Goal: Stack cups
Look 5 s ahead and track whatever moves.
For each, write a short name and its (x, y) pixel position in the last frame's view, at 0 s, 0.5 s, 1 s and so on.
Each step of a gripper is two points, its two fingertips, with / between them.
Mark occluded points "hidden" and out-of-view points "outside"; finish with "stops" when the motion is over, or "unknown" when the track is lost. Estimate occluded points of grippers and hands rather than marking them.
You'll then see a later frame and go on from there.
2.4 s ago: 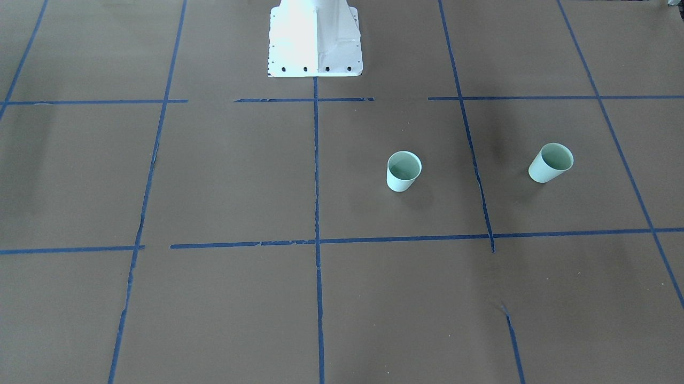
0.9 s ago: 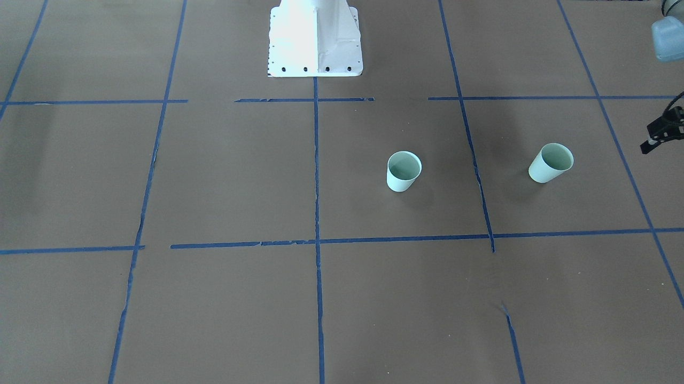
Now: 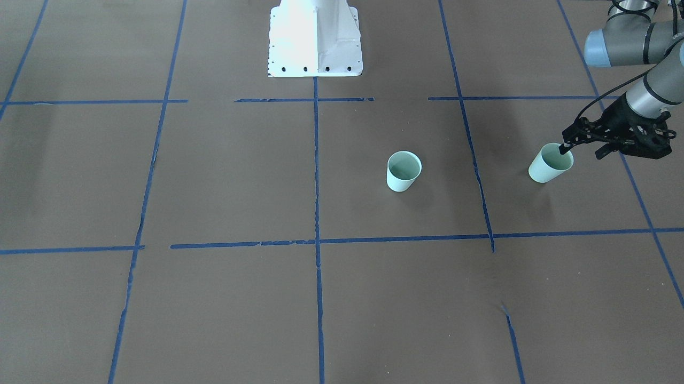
mint green cup: (550, 163) (550, 163) (550, 163) (550, 162) (555, 154) (563, 142) (568, 131) (513, 137) (457, 143) (418, 150) (413, 159)
robot's left gripper: (596, 158)/(562, 153) (592, 164)/(558, 159) (583, 164)/(550, 159) (569, 165)/(556, 163) (572, 158)/(571, 157) (626, 150)/(625, 150) (585, 130)/(584, 130) (478, 125)/(477, 125) (442, 139)/(441, 140) (434, 150)/(433, 150) (430, 156)/(429, 156)

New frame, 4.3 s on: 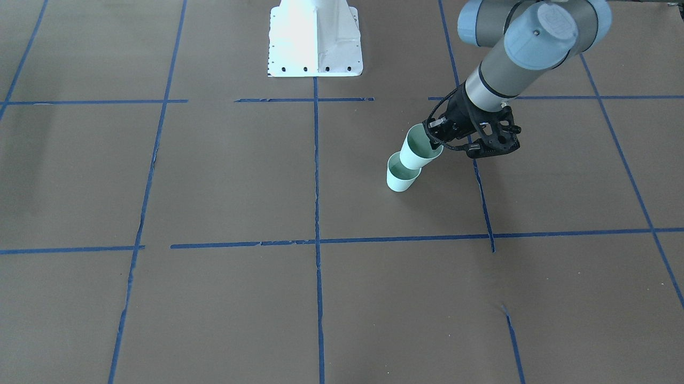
mint green cup: (420, 147) (415, 157) (409, 163) (403, 167) stops
robot's left gripper: (435, 145)/(434, 145) (431, 156)/(430, 156) (428, 156)/(427, 156) (436, 153)/(417, 154) (460, 149)/(423, 148) (560, 169)/(515, 164) outside/(640, 173) outside outside outside outside

